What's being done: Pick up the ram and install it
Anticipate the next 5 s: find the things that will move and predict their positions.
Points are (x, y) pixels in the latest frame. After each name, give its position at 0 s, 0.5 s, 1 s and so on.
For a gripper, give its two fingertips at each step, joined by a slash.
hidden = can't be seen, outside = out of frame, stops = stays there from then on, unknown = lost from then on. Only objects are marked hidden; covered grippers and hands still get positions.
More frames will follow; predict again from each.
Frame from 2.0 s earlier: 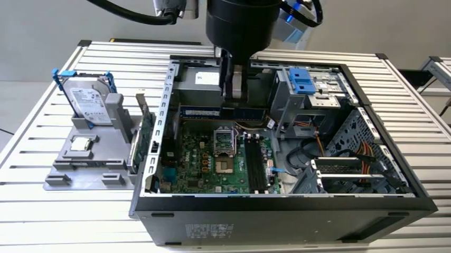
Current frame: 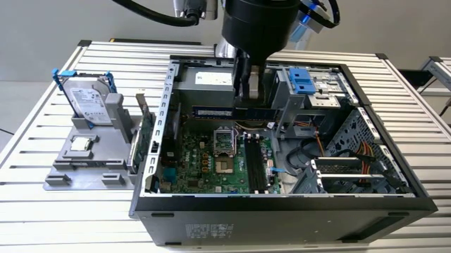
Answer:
blue RAM stick: (235, 113) (238, 113) (241, 114) (244, 114) (246, 114) (250, 114) (255, 114) (258, 114) (261, 114) (264, 114) (267, 114)
gripper: (239, 113)/(239, 113) (242, 113)/(242, 113) (245, 113)/(245, 113) (247, 114)/(247, 114) (250, 114)/(250, 114) (253, 114)/(253, 114) (258, 114)/(258, 114) (261, 114)/(261, 114) (264, 114)/(264, 114) (266, 114)/(266, 114) (270, 114)/(270, 114)

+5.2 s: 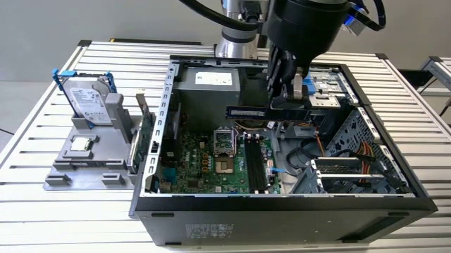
blue RAM stick: (268, 114) (271, 114) (274, 114) (278, 114) (282, 114) (286, 114) (289, 114) (292, 114) stops
gripper: (271, 114)/(271, 114) (273, 114)/(273, 114) (277, 114)/(277, 114) (281, 114)/(281, 114) (284, 114)/(284, 114) (288, 114)/(288, 114) (292, 114)/(292, 114) (294, 114)/(294, 114) stops

